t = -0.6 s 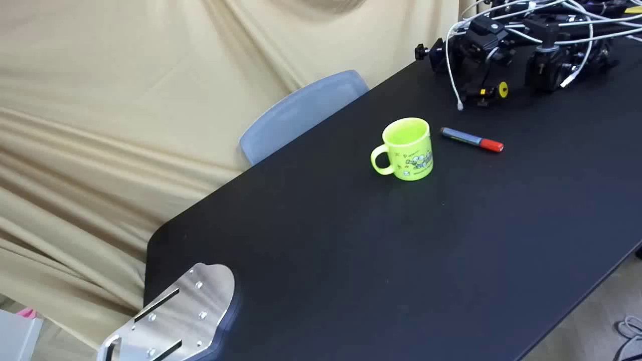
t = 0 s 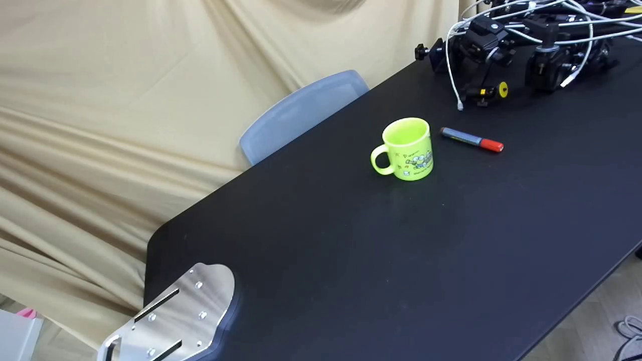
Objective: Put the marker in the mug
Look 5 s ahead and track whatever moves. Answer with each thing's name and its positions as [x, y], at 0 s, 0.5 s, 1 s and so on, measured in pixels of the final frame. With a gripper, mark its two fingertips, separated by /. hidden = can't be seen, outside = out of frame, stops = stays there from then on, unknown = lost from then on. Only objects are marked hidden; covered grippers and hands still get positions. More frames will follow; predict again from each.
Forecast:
gripper: outside outside outside [554, 3]/[514, 38] [530, 55]/[499, 87] [519, 61]/[489, 92] [506, 91]/[480, 120] [506, 113]/[481, 140] [497, 126]/[480, 145] [487, 135]/[482, 141] [487, 129]/[482, 135]

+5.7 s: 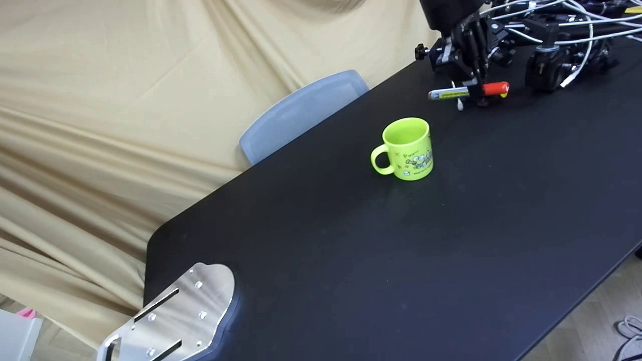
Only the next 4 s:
marker with red cap: [468, 91] [468, 80] [469, 84] [463, 99] [452, 107] [442, 107] [431, 117] [419, 131] [410, 141]
gripper: [483, 86]/[479, 93] [486, 67]/[481, 74] [481, 74]/[476, 81] [477, 96]/[472, 102] [462, 100]/[459, 107] [453, 98]/[450, 104] [441, 107]/[439, 113] [429, 113]/[425, 123] [420, 94]/[411, 116]

